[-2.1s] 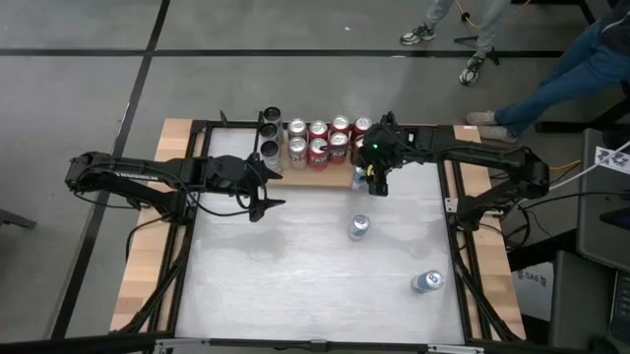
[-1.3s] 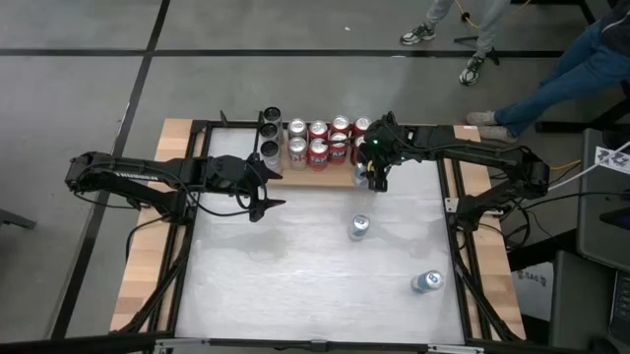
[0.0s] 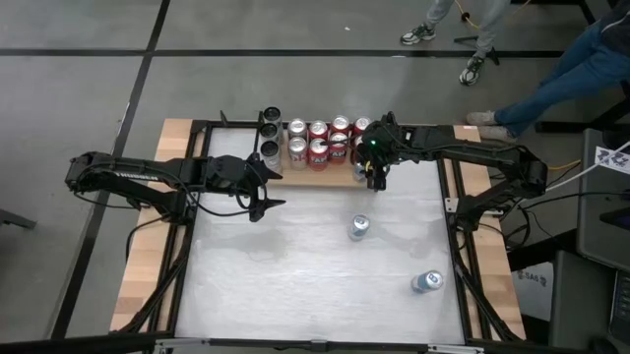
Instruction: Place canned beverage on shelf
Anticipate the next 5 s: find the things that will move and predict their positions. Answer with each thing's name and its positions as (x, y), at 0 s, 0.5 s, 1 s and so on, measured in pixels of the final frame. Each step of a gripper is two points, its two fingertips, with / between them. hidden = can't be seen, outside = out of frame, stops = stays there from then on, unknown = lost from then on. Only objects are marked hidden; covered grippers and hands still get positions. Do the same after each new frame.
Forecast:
robot's left gripper: (283, 178)/(286, 200) (283, 178)/(286, 200) (283, 178)/(286, 200) (283, 178)/(286, 200) (283, 178)/(286, 200) (283, 178)/(286, 200) (283, 178)/(286, 200) (287, 178)/(287, 202) (236, 166)/(235, 190) (231, 175)/(229, 198) (243, 183)/(242, 206)
robot's right gripper: (361, 170)/(362, 155) (361, 171)/(362, 156) (361, 172)/(362, 155) (360, 173)/(362, 154) (359, 164)/(361, 143) (353, 202)/(353, 181) (370, 234)/(363, 211) (366, 235)/(357, 214) stops

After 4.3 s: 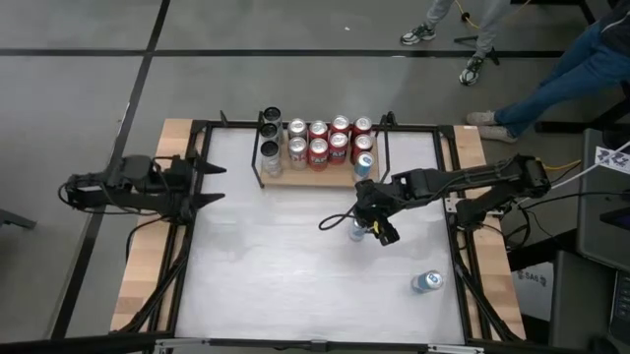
slim blue and silver can: (358, 228) (358, 228) (358, 228) (358, 228) (357, 228) (356, 228) (356, 228) (356, 227) (356, 227) (349, 222) (339, 193)
robot's left gripper: (227, 171)/(226, 194) (240, 180)/(239, 203) (248, 185)/(246, 209) stops
robot's right gripper: (364, 232)/(355, 212) (365, 235)/(355, 215) (365, 235)/(355, 215) (363, 236)/(354, 217) (365, 236)/(356, 216) (362, 233)/(354, 212) (363, 234)/(356, 213) (361, 235)/(354, 215) (357, 232)/(352, 217) (353, 232)/(348, 216) (338, 193)/(337, 178)

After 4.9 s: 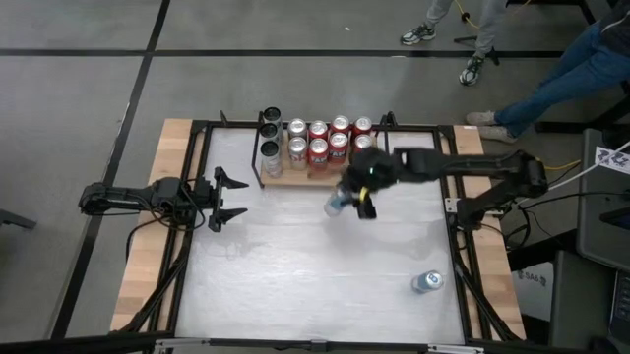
slim blue and silver can: (339, 202) (343, 160) (344, 167) stops
robot's right gripper: (340, 205)/(338, 190) (343, 161)/(343, 147) (343, 166)/(342, 153) (344, 165)/(344, 151) (344, 166)/(344, 152) (343, 166)/(342, 153) (343, 166)/(343, 153) (343, 170)/(343, 152) (343, 166)/(343, 148) (352, 170)/(351, 150) (376, 246)/(375, 222)

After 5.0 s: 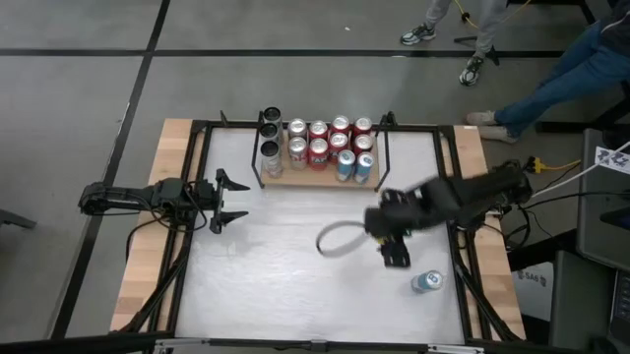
robot's right gripper: (376, 246)/(375, 222) (405, 285)/(417, 266) (427, 292)/(443, 277) (426, 286)/(441, 270) (425, 286)/(439, 269) (425, 286)/(439, 268) (426, 285)/(439, 266) (424, 290)/(437, 272) (421, 291)/(433, 272) stops

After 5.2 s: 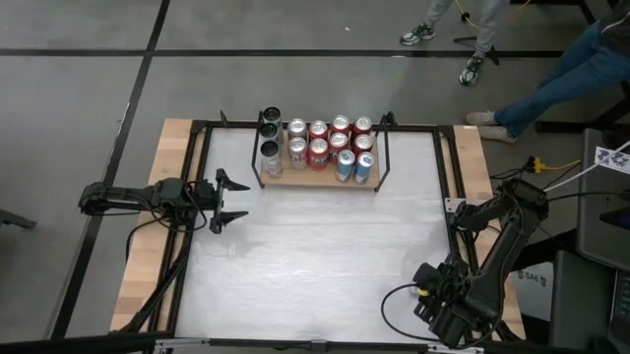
slim blue and silver can: (425, 285) (411, 283) hidden (352, 251) (329, 210) (326, 177) (323, 174) (323, 172) stops
robot's right gripper: (421, 291)/(430, 277) (415, 292)/(423, 278) (376, 279)/(382, 264) (350, 257)/(352, 241) (331, 215)/(330, 199) (329, 180)/(328, 164) (325, 180)/(322, 165) (324, 175)/(320, 159) stops

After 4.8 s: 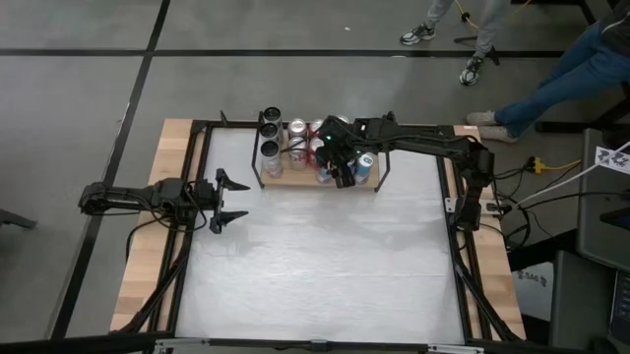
robot's right gripper: (327, 171)/(324, 156) (326, 170)/(323, 155) (326, 171)/(323, 156) (325, 170)/(322, 155) (325, 172)/(321, 153) (325, 172)/(321, 153) (326, 165)/(323, 146) (365, 143)/(367, 130) (392, 156)/(392, 155) (401, 168)/(401, 168) (398, 174)/(398, 174)

